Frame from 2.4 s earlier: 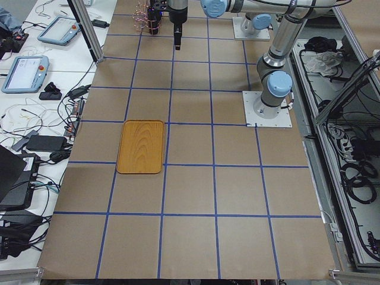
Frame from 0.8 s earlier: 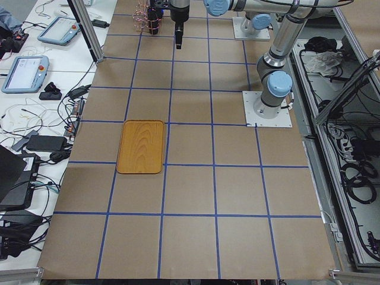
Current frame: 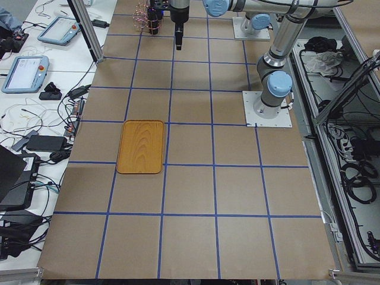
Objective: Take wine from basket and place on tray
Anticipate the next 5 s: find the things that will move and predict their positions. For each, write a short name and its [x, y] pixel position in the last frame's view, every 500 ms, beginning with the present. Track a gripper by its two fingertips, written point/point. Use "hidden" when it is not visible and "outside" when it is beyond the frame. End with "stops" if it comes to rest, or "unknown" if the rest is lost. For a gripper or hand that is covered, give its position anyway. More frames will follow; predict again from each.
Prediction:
dark wine bottle: [155, 12] [155, 12] [155, 12] [155, 12] [155, 12] [155, 12] [155, 12] [155, 12] [155, 10] [154, 8] [154, 3]

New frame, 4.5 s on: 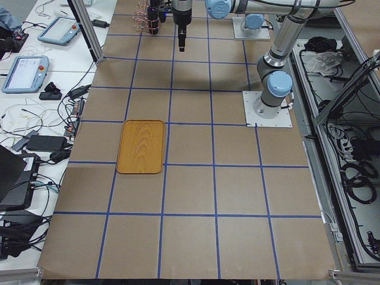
dark wine bottle: [154, 8] [154, 3] hidden hidden hidden [179, 36] [184, 40] [189, 45] [193, 48] stops
robot's right gripper: outside outside outside outside outside [181, 20]/[182, 17] [187, 28]/[188, 25] [192, 33]/[192, 29] [194, 35]/[194, 31] [196, 36]/[196, 33] [194, 36]/[196, 29]

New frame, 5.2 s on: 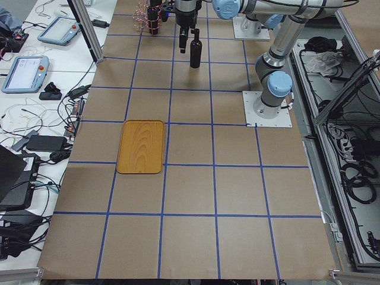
robot's left gripper: [183, 53]/[185, 40] [186, 50]/[185, 38] [190, 37]/[189, 25] [195, 33]/[194, 23] [194, 40]/[194, 30] [196, 40]/[195, 31] [199, 43]/[198, 34] [198, 42]/[198, 34] [199, 41]/[198, 35] [198, 39]/[198, 35] [193, 34]/[193, 30]
robot's right gripper: [192, 34]/[195, 26] [177, 14]/[179, 5] outside outside outside outside stops

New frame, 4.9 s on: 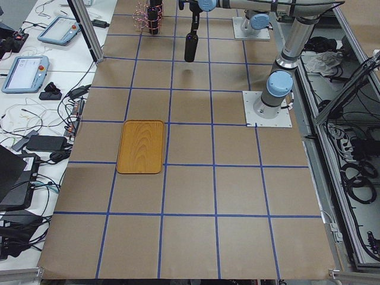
dark wine bottle: [191, 43] [179, 66] [166, 89] [155, 107] [145, 120] [142, 124] stops
robot's left gripper: [195, 34]/[195, 30] [180, 45]/[179, 41] [167, 72]/[167, 68] [152, 102]/[152, 96] [143, 113]/[144, 108] [142, 116]/[142, 111] [142, 117]/[142, 111] [142, 117]/[143, 111] [142, 118]/[143, 102] [146, 89]/[146, 74] [161, 55]/[159, 43]

